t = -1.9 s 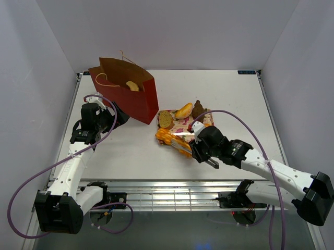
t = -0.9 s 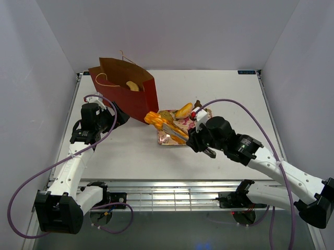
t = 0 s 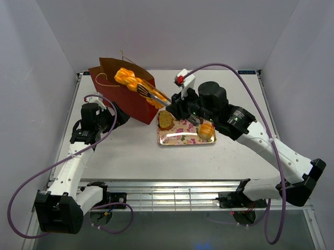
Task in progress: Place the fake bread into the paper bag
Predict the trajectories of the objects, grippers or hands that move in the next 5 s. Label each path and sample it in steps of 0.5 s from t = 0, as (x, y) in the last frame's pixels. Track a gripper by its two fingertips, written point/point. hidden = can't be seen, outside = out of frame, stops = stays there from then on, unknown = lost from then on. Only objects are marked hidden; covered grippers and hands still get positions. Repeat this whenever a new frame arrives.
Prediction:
braided orange bread: (140, 87) (126, 70) (124, 65) (123, 68) (117, 78) (113, 85) stops
metal tongs: (168, 103) (150, 86) (146, 78) (145, 79) (143, 78) (155, 84) (176, 96) (194, 114) (201, 126) (199, 124) (196, 119)
robot's right gripper: (166, 107)/(171, 103) (150, 89)/(155, 84) (146, 82)/(151, 78) (144, 84)/(149, 79) (141, 84)/(150, 76) (143, 83)/(152, 74) (167, 96)/(177, 87) (192, 120)/(203, 114) (198, 130)/(209, 126) (193, 127)/(204, 125) (190, 120)/(201, 120)

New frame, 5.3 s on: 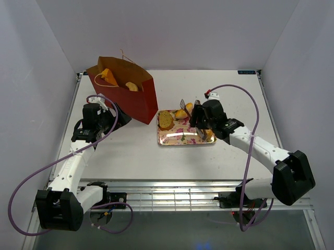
oval yellow bread roll: (184, 111) (184, 111) (183, 110) (183, 110) (183, 110) (182, 110) (182, 111) (179, 112) (177, 102) (172, 90) (161, 77)
metal tongs: (196, 119) (196, 120) (194, 118) (195, 116) (196, 116) (195, 118) (194, 119) (192, 118) (193, 110) (192, 100) (184, 87)
robot's right gripper: (190, 120)/(201, 121) (190, 121)/(199, 122) (188, 118)/(198, 119) (190, 116)/(199, 117) (191, 117)/(200, 118) (190, 120)/(198, 120) (190, 120)/(196, 120) (189, 120)/(193, 120) (190, 112)/(193, 112) (189, 102)/(193, 102) (183, 88)/(187, 87)

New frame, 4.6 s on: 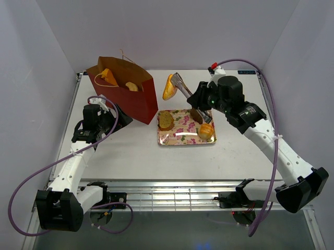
oval yellow bread roll: (170, 87) (158, 73) (146, 72) (139, 75) (141, 86) (139, 90) stops
metal tongs: (191, 98) (182, 83) (171, 80) (163, 80) (161, 80) (168, 84) (194, 102) (207, 119) (209, 123) (208, 125) (207, 126)
robot's right gripper: (188, 99)/(192, 99) (180, 86)/(183, 85) (167, 82)/(171, 82) (159, 83)/(164, 83) (158, 82)/(164, 82) (164, 86)/(170, 85) (189, 103)/(195, 103) (203, 120)/(211, 121) (203, 125)/(214, 124) (202, 126)/(213, 125) (201, 127)/(212, 127)

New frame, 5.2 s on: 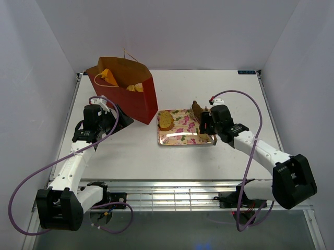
dark brown croissant: (198, 112) (198, 111) (189, 91) (171, 79) (149, 75) (140, 71) (135, 67) (133, 68) (134, 72) hidden hidden
metal tongs: (206, 126) (206, 126) (202, 112) (188, 101) (171, 96) (162, 92) (156, 87) (154, 86) (155, 90) (155, 89) (159, 85)
robot's right gripper: (200, 127)/(211, 126) (201, 127)/(209, 126) (200, 111)/(207, 110) (185, 104)/(192, 102) (167, 99)/(173, 97) (160, 94)/(166, 92) (154, 90)/(160, 88) (150, 86)/(156, 84) (152, 93)/(158, 91) (151, 93)/(160, 90) (153, 91)/(161, 88)

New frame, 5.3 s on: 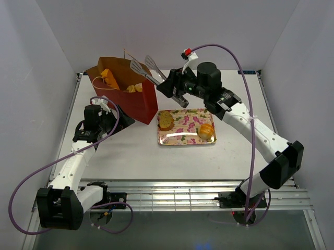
metal tongs: (162, 82) (185, 98) (211, 117) (228, 131) (230, 134) (229, 135) (227, 136) stops
robot's left gripper: (122, 127)/(134, 120) (120, 127)/(133, 120) (119, 127)/(132, 120) (119, 128)/(132, 121) (120, 128)/(133, 121) (121, 128)/(134, 122) (122, 129)/(134, 122) (122, 129)/(134, 122) (116, 122)/(129, 116) (112, 121)/(126, 115) (112, 121)/(126, 115)
robot's right gripper: (157, 87)/(166, 83) (179, 101)/(189, 98) (205, 118)/(216, 118) (223, 132)/(234, 135) (224, 134)/(234, 138) (223, 136)/(234, 140) (221, 136)/(233, 141) (220, 137)/(234, 142) (213, 119)/(227, 120) (211, 118)/(226, 116) (214, 119)/(230, 119)

